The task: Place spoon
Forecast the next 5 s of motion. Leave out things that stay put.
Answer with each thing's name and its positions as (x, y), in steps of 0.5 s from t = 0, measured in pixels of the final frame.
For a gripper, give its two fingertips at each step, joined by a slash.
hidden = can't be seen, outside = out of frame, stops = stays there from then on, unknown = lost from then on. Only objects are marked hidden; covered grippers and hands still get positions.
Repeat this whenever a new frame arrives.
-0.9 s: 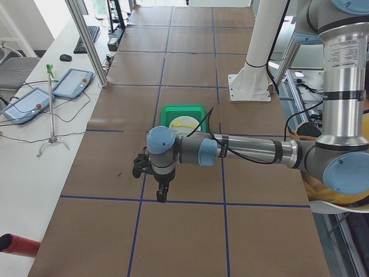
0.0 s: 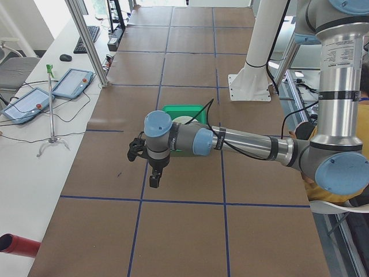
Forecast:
yellow spoon: hidden (184, 125) (184, 125) (184, 125) (184, 125) (184, 125) (184, 125) (183, 117) (183, 113) stops
black robot gripper: (154, 188)/(155, 184) (164, 150)/(164, 147) (171, 132)/(172, 130) (177, 130)/(177, 128) (181, 129)/(182, 126) (183, 128)/(183, 126) (185, 128)/(185, 126) (184, 119)/(185, 118) (184, 115)/(184, 113) (182, 119)/(182, 117) (170, 147)/(170, 144)

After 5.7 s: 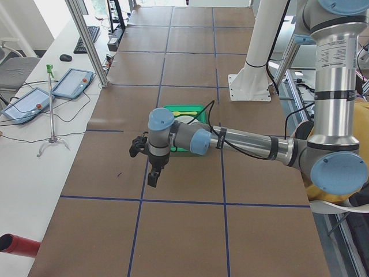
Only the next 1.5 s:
black robot gripper: (152, 187)/(153, 184) (157, 199)/(158, 195) (162, 211)/(163, 207) (167, 221)/(168, 217)

